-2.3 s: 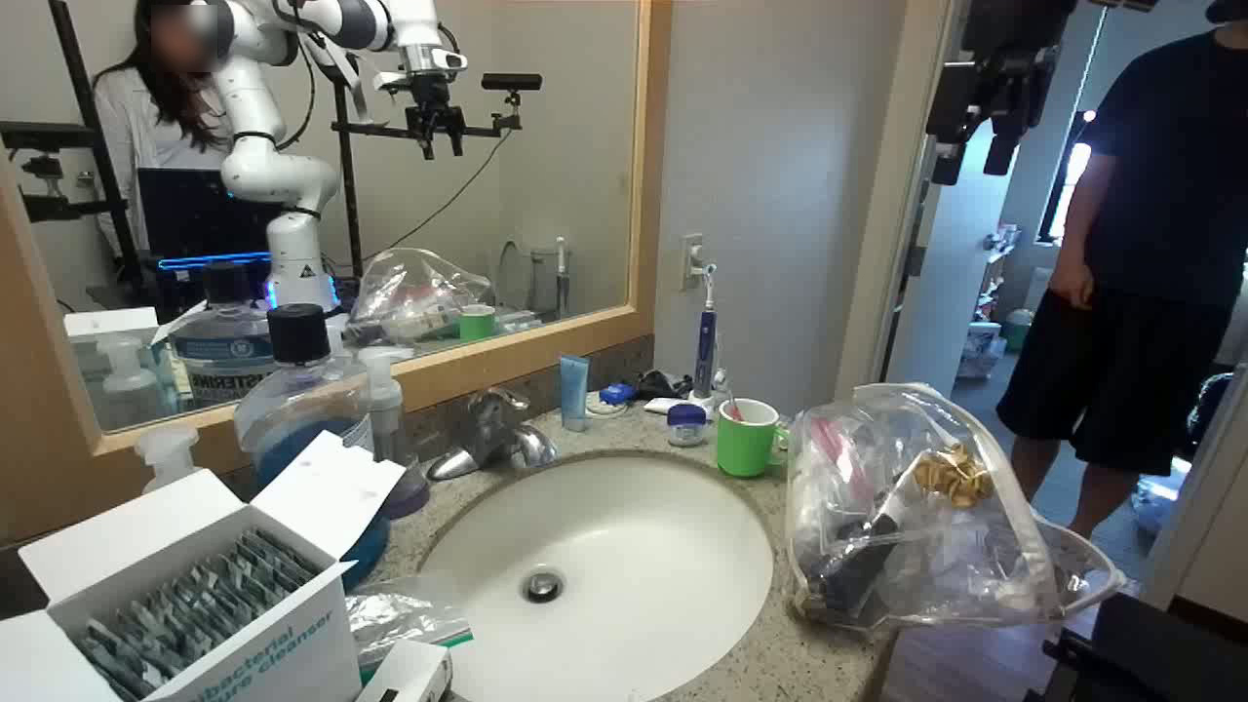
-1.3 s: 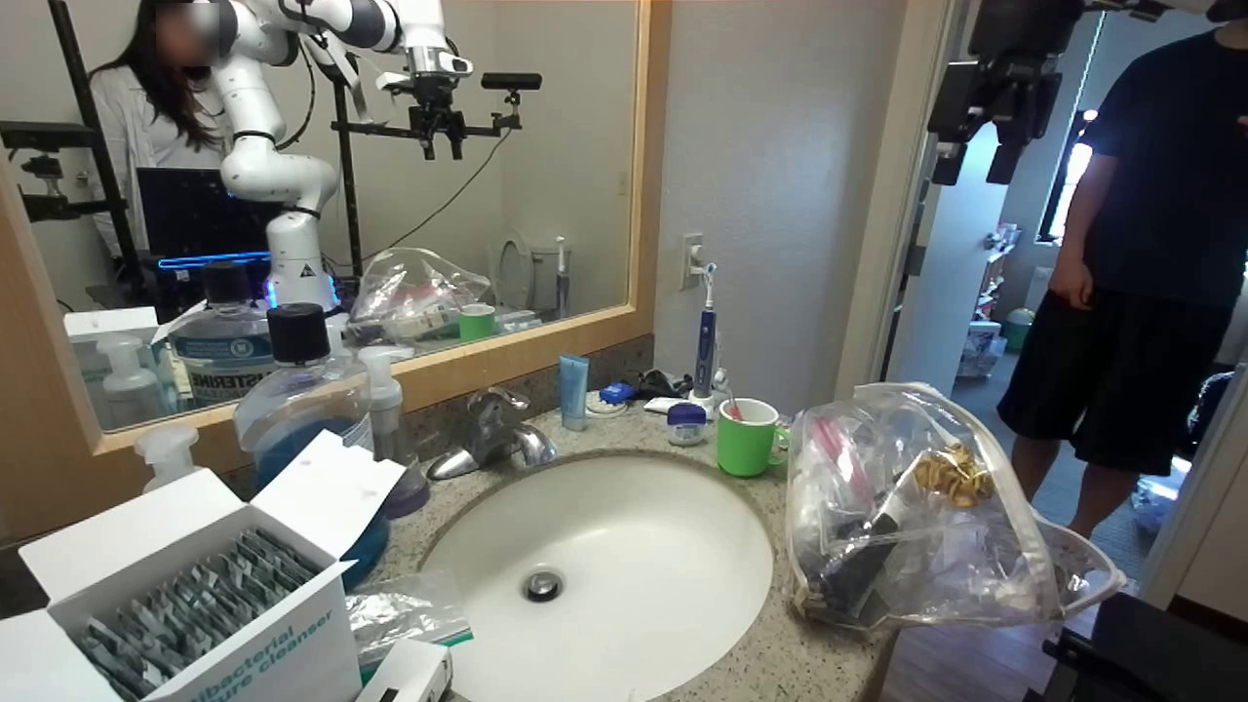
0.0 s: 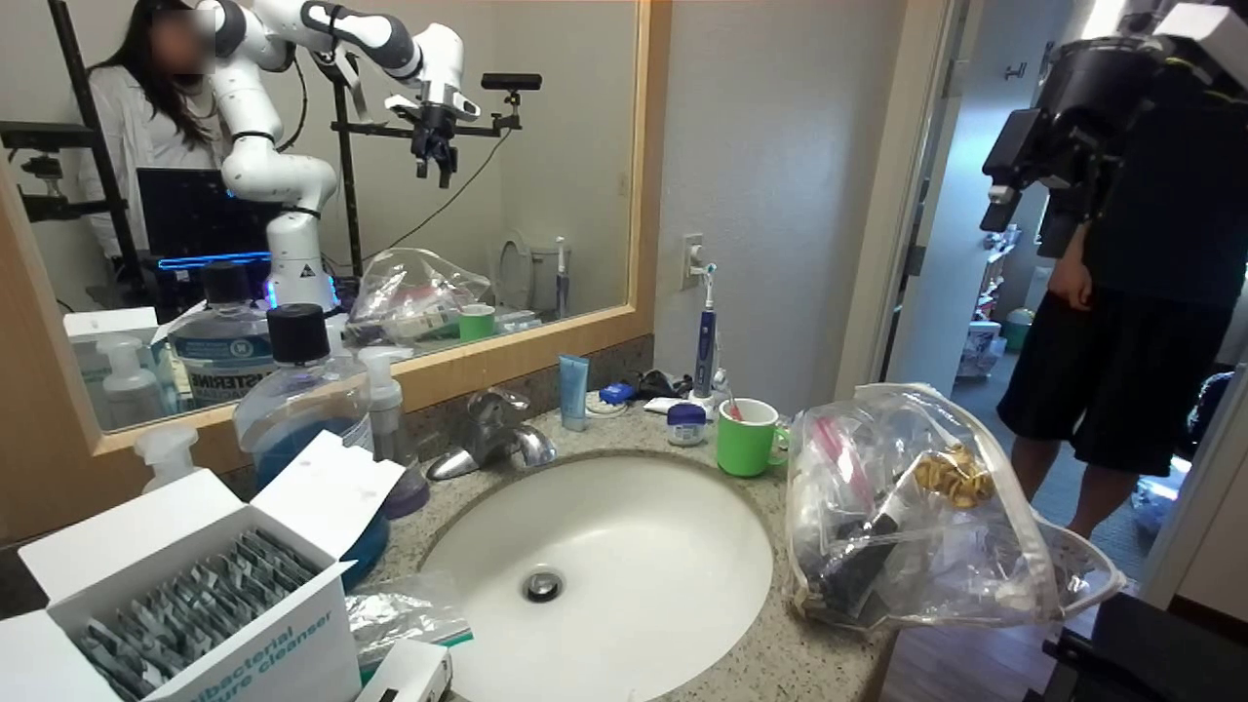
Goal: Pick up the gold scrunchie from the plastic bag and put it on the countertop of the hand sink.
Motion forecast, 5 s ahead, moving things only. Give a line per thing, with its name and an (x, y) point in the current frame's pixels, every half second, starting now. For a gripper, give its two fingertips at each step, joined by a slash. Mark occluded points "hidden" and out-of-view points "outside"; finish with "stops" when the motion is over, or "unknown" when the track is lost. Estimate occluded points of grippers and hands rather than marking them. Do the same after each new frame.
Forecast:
gripper: (1043, 254)/(992, 231) (1055, 291)/(1003, 268) (1047, 315)/(995, 292) (1025, 329)/(972, 304) (1019, 333)/(959, 312) (1018, 354)/(959, 338) (1033, 357)/(965, 346) (1029, 353)/(962, 343) (1028, 405)/(957, 396) (1096, 471)/(1016, 458) (1092, 469)/(1016, 457)

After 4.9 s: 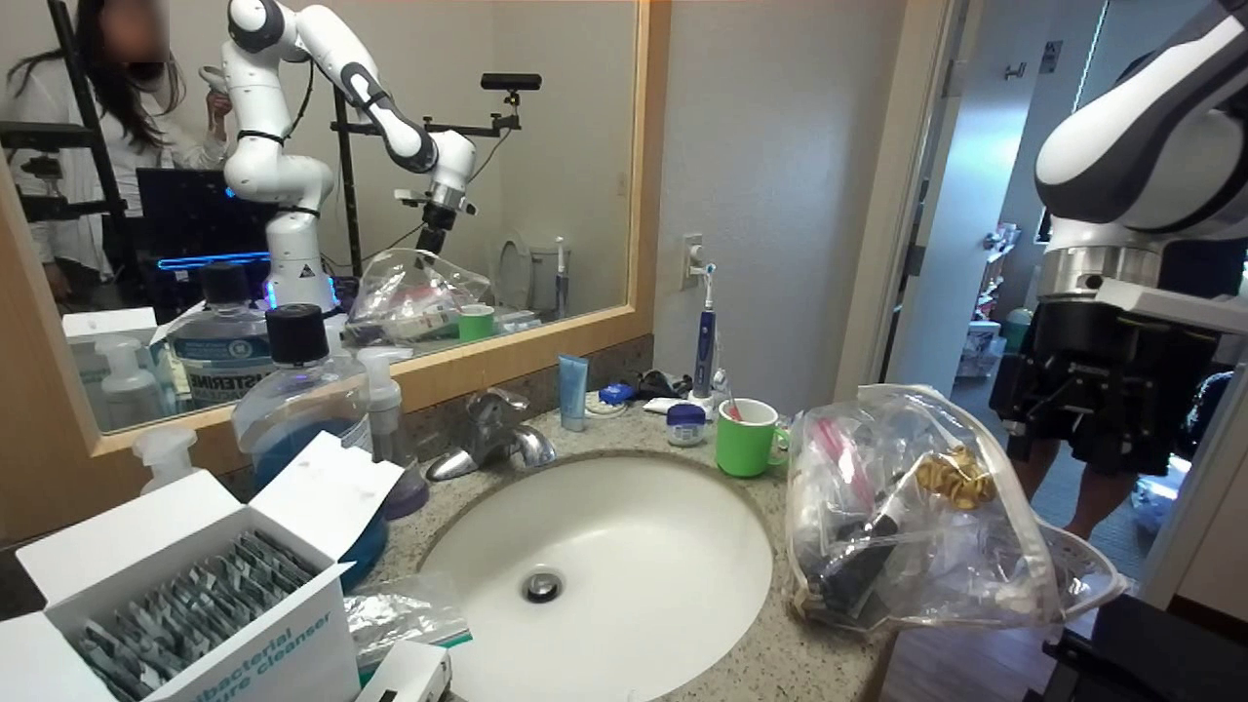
gripper: (1100, 474)/(1022, 460) (1067, 458)/(998, 448) (1036, 455)/(980, 439) (1019, 456)/(963, 436) (1002, 452)/(946, 433) (998, 471)/(949, 456) (987, 475)/(948, 465) (969, 474)/(946, 468) (955, 471)/(952, 471) (958, 470)/(955, 470) (971, 457)/(968, 456)

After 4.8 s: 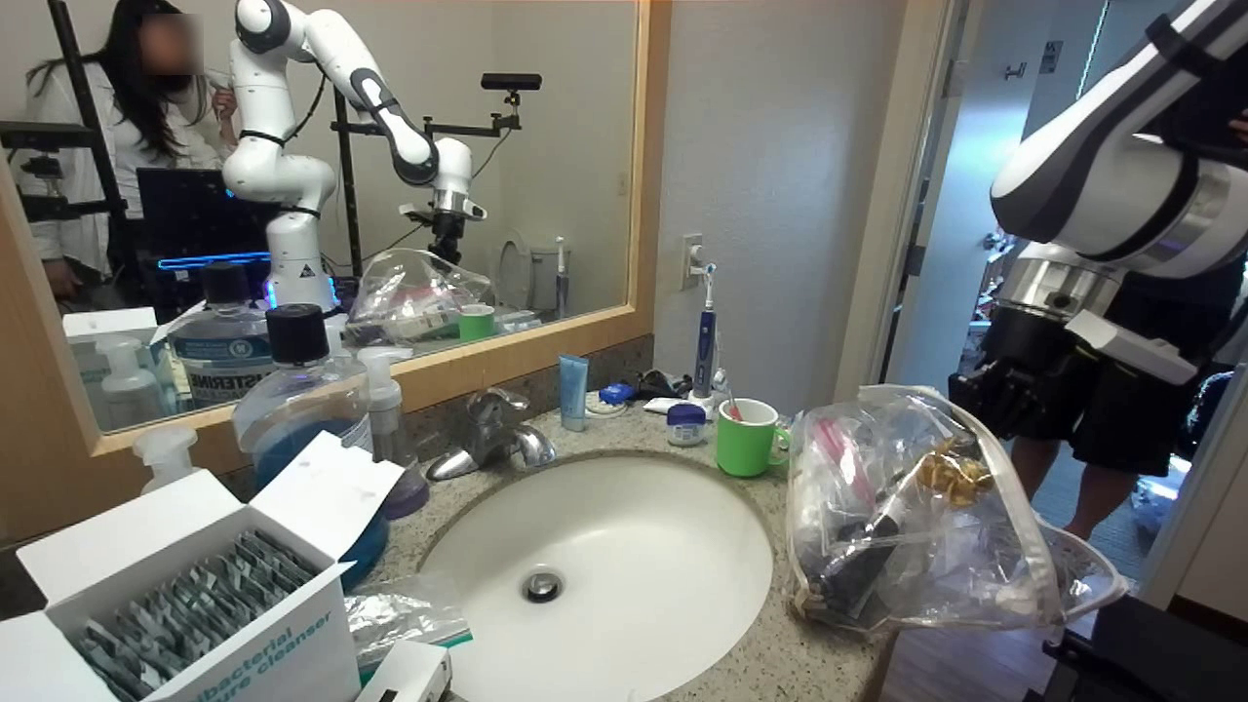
gold scrunchie: (954, 470) (960, 450) (973, 421) (969, 374) (963, 327) (942, 283) (918, 273) (912, 299) (906, 341) (897, 397) (883, 452)
gripper: (965, 464)/(962, 464) (973, 444)/(970, 443) (986, 416)/(983, 415) (988, 371)/(985, 370) (976, 317)/(974, 316) (955, 268)/(953, 267) (926, 255)/(924, 255) (921, 276)/(919, 277) (906, 316)/(905, 318) (896, 374)/(896, 378) (881, 425)/(881, 429)

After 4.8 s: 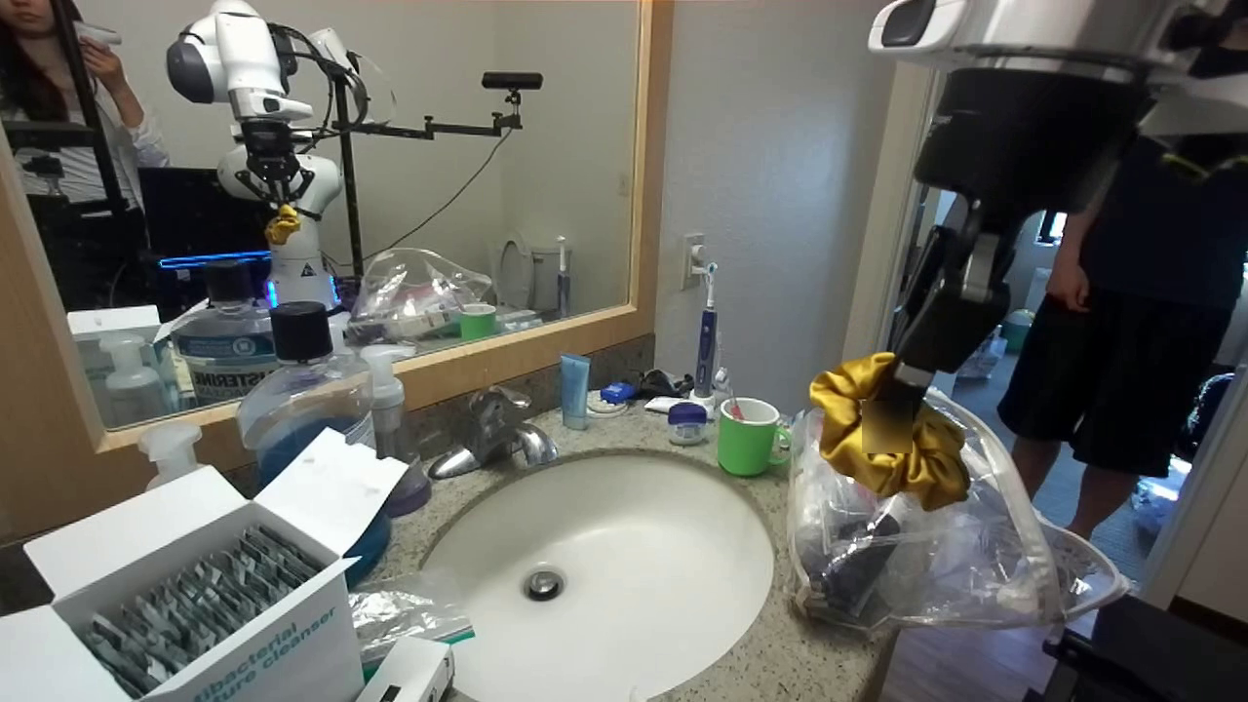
gold scrunchie: (889, 431) (875, 483) (860, 534) (828, 581) (803, 610) (792, 637) (780, 663) (772, 682) (765, 686) stops
gripper: (886, 407)/(886, 410) (872, 451)/(872, 455) (854, 508)/(855, 514) (823, 554)/(823, 560) (799, 583)/(799, 589) (776, 622)/(776, 629) (767, 654)/(767, 660) (775, 677)/(775, 684) (771, 662)/(771, 700) (759, 621)/outside (760, 592)/(744, 697)

